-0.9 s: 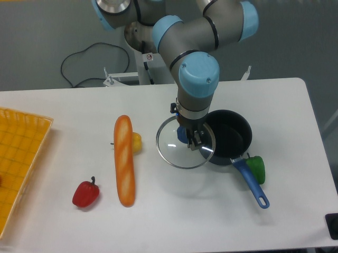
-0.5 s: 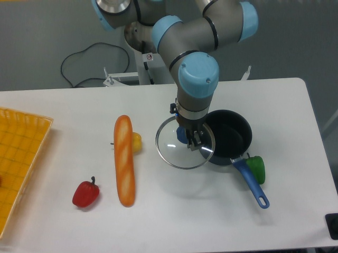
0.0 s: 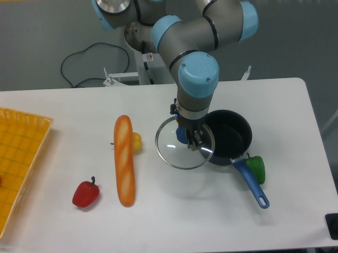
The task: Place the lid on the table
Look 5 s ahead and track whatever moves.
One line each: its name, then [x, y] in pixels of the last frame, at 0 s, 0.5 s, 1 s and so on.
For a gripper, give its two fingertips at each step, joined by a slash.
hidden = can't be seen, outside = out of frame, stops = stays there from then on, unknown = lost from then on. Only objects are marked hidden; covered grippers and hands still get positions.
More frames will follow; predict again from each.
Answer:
glass lid with blue knob: [185, 143] [180, 152] [174, 161] [170, 169] [169, 173] [169, 177] [170, 179] stops
gripper: [189, 145]/[182, 129] [188, 146]/[180, 130] [185, 152]/[175, 137] [174, 172]/[163, 158] [174, 175]/[163, 161] [177, 179]/[165, 165] [177, 181]/[166, 167] stops

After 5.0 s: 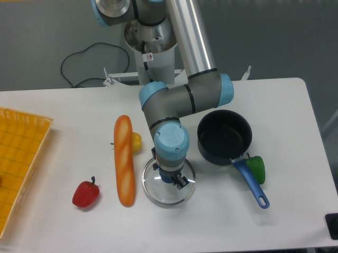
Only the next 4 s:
gripper: [175, 183]/[165, 169] [175, 183]/[164, 169] [175, 183]/[164, 169] [175, 183]/[164, 169] [175, 185]/[164, 171] [175, 186]/[163, 170] [177, 187]/[162, 169] [178, 189]/[161, 167] [180, 192]/[163, 170]

